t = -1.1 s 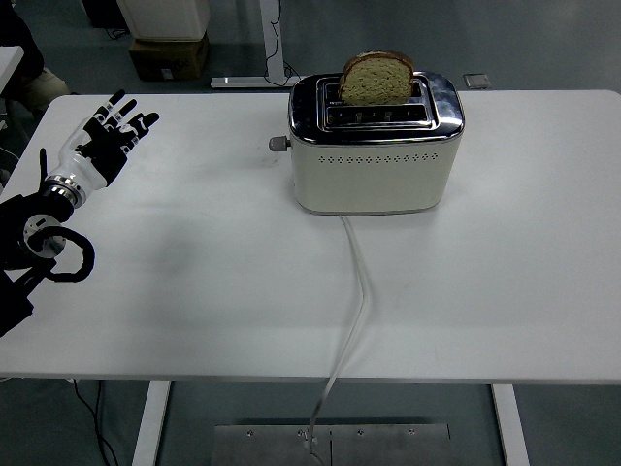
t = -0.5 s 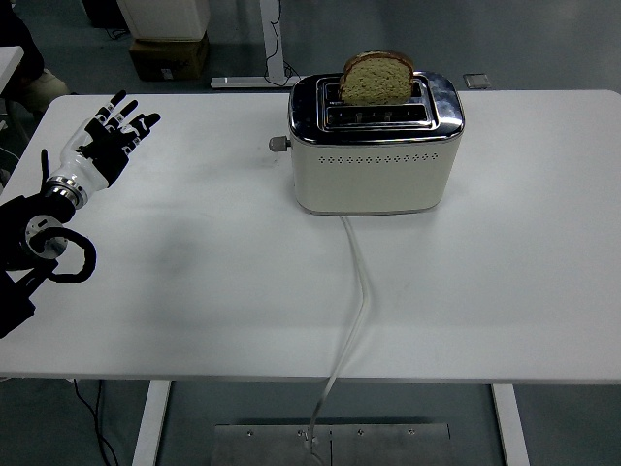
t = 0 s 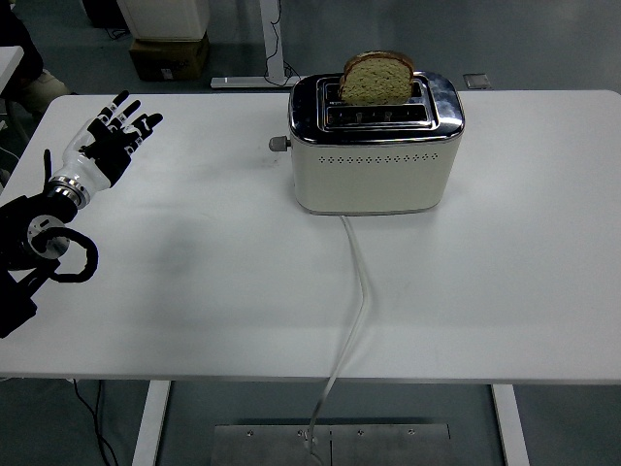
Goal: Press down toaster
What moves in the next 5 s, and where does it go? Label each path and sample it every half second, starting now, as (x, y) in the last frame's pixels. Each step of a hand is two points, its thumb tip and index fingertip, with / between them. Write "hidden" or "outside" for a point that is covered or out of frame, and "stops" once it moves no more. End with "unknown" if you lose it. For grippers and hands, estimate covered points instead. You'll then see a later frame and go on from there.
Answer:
toaster lever: (278, 144) (278, 144) (278, 144) (278, 144) (278, 144) (278, 144) (278, 144) (282, 144) (282, 146) (283, 150) (284, 155)
black and white robot hand: (161, 116)/(127, 92) (183, 114)/(148, 85) (207, 104)/(176, 64) (205, 131)/(191, 72) (206, 179)/(212, 106) (219, 208)/(240, 132) (241, 208)/(260, 133) (257, 208)/(277, 132) (259, 209)/(279, 134) (263, 211)/(281, 137) (268, 213)/(286, 138)

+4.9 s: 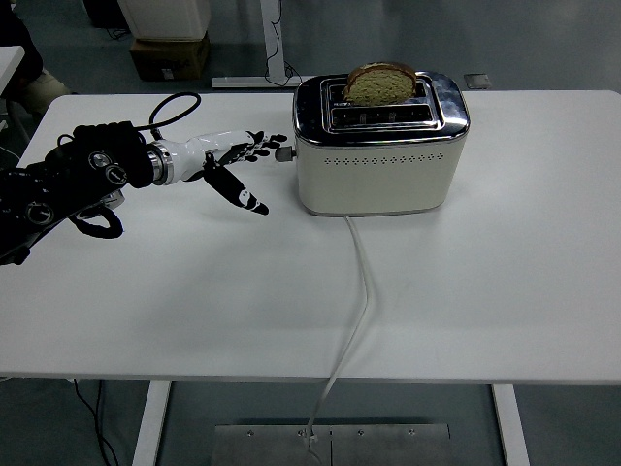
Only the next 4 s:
toaster lever: (284, 154) (284, 157) (286, 166) (286, 172) (285, 172) (284, 162) (283, 153) stops
slice of bread: (380, 95) (380, 98) (379, 107) (377, 109) (376, 107) (378, 97) (376, 86) stops
black and white robot hand: (268, 213)/(285, 138) (272, 215)/(289, 141) (274, 223)/(290, 150) (273, 229)/(290, 157) (268, 240)/(284, 168) (255, 238)/(269, 167) (241, 157)/(241, 87) (183, 60)/(161, 1) (115, 44)/(83, 2)

